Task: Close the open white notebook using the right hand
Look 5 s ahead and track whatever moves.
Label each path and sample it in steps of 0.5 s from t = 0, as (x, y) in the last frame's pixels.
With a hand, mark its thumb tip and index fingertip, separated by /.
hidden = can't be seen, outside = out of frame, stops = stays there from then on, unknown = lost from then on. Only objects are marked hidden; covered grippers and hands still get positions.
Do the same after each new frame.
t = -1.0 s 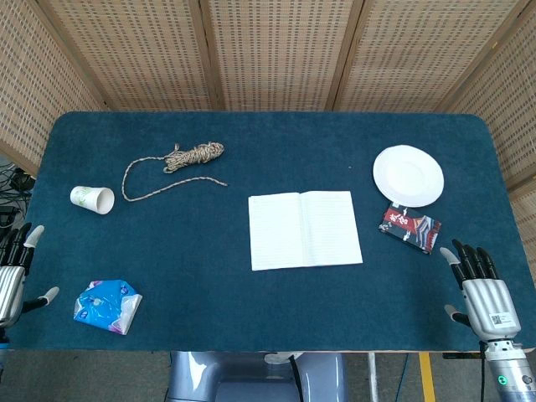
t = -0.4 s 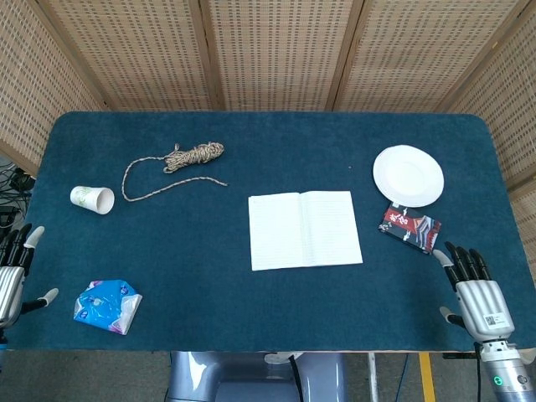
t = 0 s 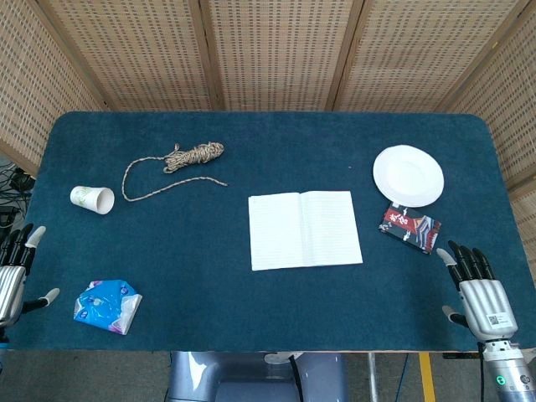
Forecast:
right robot hand: (444, 307)/(438, 250) (446, 301)/(443, 243) (415, 281)/(409, 224) (356, 273)/(343, 217) (318, 278)/(303, 223) (289, 275)/(273, 221) (280, 273)/(265, 223) (278, 274)/(264, 227) stops

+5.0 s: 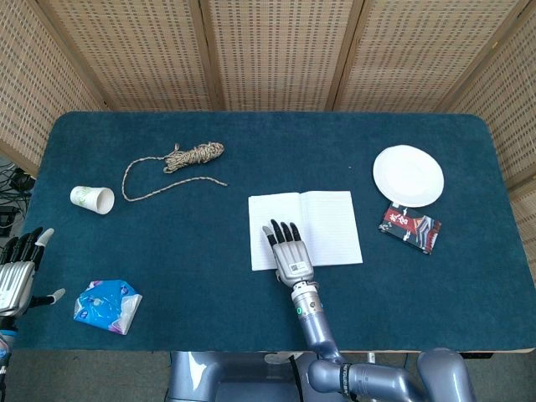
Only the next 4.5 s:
white notebook with yellow spine: (305, 230) (306, 227) (308, 220) (316, 219) (329, 219) (335, 220) (337, 223) stops
left robot hand: (64, 290)/(53, 229) (65, 290)/(54, 230) (66, 291)/(56, 230) (68, 291)/(57, 230) (70, 291)/(60, 229) (73, 291)/(63, 230) (75, 293)/(65, 231) (75, 293)/(65, 231) (75, 294)/(66, 233) (77, 301)/(70, 240)
right robot hand: (277, 271)/(264, 227) (278, 264)/(266, 224) (282, 255)/(275, 220) (292, 250)/(289, 214) (308, 245)/(307, 207) (326, 246)/(324, 206) (341, 247)/(339, 206) (358, 247)/(361, 203) (387, 276)/(379, 224) (425, 294)/(421, 240)

